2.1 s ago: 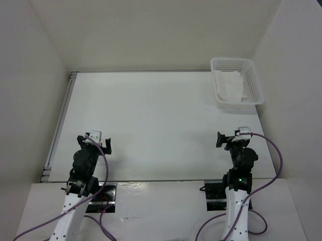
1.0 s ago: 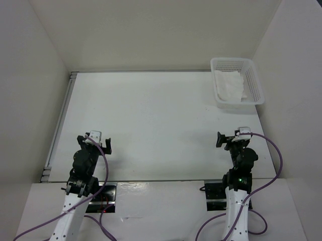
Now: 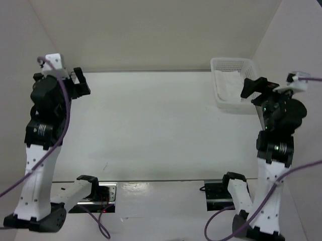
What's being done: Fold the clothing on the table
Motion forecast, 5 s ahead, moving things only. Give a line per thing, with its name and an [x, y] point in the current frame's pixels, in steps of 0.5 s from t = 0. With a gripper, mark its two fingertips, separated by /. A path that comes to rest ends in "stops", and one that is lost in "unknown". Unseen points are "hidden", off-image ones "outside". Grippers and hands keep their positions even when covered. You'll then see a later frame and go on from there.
white skirt: [230, 86] [230, 86] [230, 86] [230, 86] [230, 86] [230, 86] [230, 86] [221, 83] [206, 77] [191, 70] [158, 96]
robot's left gripper: [60, 80]/[84, 77] [69, 103]/[89, 103] [64, 99]/[84, 97] [66, 100]/[86, 98] [63, 106]/[83, 104] [58, 110]/[78, 108] [58, 111]/[78, 108] [60, 112]/[80, 110] [60, 112]/[80, 110] [61, 113]/[81, 111] [62, 115]/[82, 113]
robot's right gripper: [247, 78]/[268, 84] [228, 100]/[247, 101] [224, 103]/[242, 102] [221, 86]/[238, 85] [223, 88]/[237, 89] [220, 91]/[232, 92] [226, 93]/[226, 93] [230, 91]/[230, 91] [235, 72]/[235, 72] [215, 27]/[215, 27] [181, 55]/[194, 46]

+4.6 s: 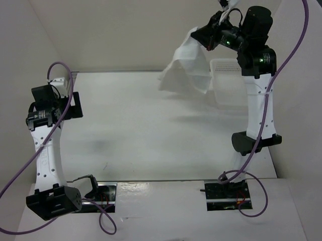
white skirt: [187, 68] [148, 106] [123, 130] stops
robot's left gripper: [61, 113]/[81, 111] [63, 118]/[83, 115] [59, 122]/[79, 120] [62, 127]/[77, 124] [69, 124]/[84, 123] [69, 123]/[82, 126] [73, 125]/[80, 127] [73, 125]/[82, 130] [81, 130]/[81, 130] [90, 118]/[90, 118] [82, 121]/[94, 128]
robot's right gripper: [192, 33]/[192, 33] [184, 77]/[198, 70] [171, 109]/[182, 97] [192, 114]/[205, 102] [203, 110]/[218, 99] [204, 109]/[220, 99] [207, 108]/[224, 98] [209, 106]/[225, 97] stops

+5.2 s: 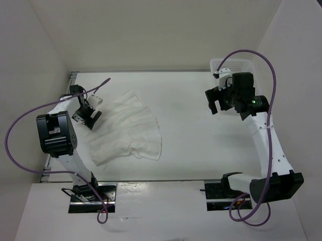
white skirt: [124, 130] [124, 130] [121, 130] [128, 130] [146, 132] [151, 131] [149, 128] [146, 125] stops
robot's left gripper: [78, 121]/[91, 129] [70, 123]/[83, 130] [79, 128]/[79, 128] [85, 127]/[85, 127] [113, 116]/[113, 116] [116, 105]/[116, 105] [104, 95]/[118, 98] [55, 100]/[74, 95] [32, 122]/[52, 112] [28, 131]/[48, 119] [31, 135]/[51, 122]
robot's right gripper: [210, 106]/[227, 98] [212, 106]/[229, 98] [214, 106]/[231, 99] [213, 106]/[229, 99] [204, 109]/[218, 101] [204, 113]/[217, 104] [197, 119]/[209, 110] [168, 128]/[175, 115] [132, 146]/[135, 128] [121, 146]/[123, 128] [102, 143]/[105, 126]

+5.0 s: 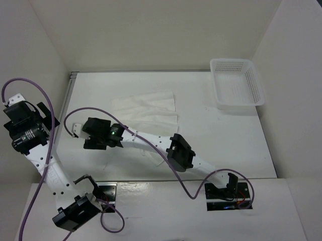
robot's left gripper: [31, 135]/[51, 122] [33, 134]/[52, 122] [34, 134]/[53, 121] [34, 134]/[53, 121] [35, 134]/[54, 121] [36, 133]/[55, 121] [38, 132]/[57, 120] stops
robot's right gripper: [100, 142]/[102, 125] [101, 145]/[103, 129] [106, 143]/[108, 127] [109, 139]/[112, 125] [110, 140]/[111, 133] [112, 139]/[112, 139] [113, 140]/[116, 128] [113, 144]/[115, 131] [113, 146]/[115, 133] [112, 146]/[114, 134] [114, 142]/[117, 131]

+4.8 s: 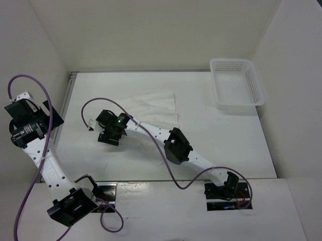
white skirt: [146, 124] [146, 124] [150, 123] [161, 115] [170, 106] [174, 104] [177, 105] stops
robot's left gripper: [39, 131]/[58, 119] [40, 131]/[59, 119] [41, 130]/[60, 119] [64, 122]/[80, 117] [106, 116]/[116, 121] [129, 117]/[139, 127] [135, 109]/[146, 117] [144, 105]/[151, 114] [147, 112]/[153, 123] [147, 113]/[151, 120] [149, 113]/[152, 117]
robot's right gripper: [114, 143]/[116, 131] [115, 137]/[115, 137] [118, 131]/[118, 131] [152, 73]/[152, 73] [159, 79]/[159, 79] [172, 72]/[172, 72] [175, 74]/[175, 74] stops

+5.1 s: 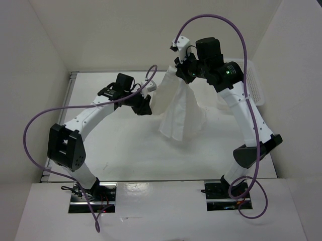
white skirt: [179, 105] [187, 105] [198, 106] [193, 108] [189, 109] [185, 113] [195, 122] [211, 130] [214, 132] [215, 132] [218, 133]
robot's left gripper: [150, 112]/[152, 114] [141, 94]/[141, 94] [122, 86]/[122, 86] [96, 88]/[112, 94] [65, 97]/[86, 98] [61, 112]/[82, 110] [65, 119]/[86, 117] [62, 121]/[83, 119] [59, 124]/[82, 122] [55, 126]/[78, 123] [53, 126]/[77, 123]
robot's right gripper: [177, 74]/[177, 74] [204, 73]/[204, 73] [228, 77]/[228, 77] [222, 81]/[222, 81] [200, 74]/[200, 74] [171, 85]/[171, 85] [198, 98]/[198, 98] [226, 111]/[226, 111] [210, 112]/[210, 112] [221, 112]/[221, 112] [235, 112]/[235, 112]

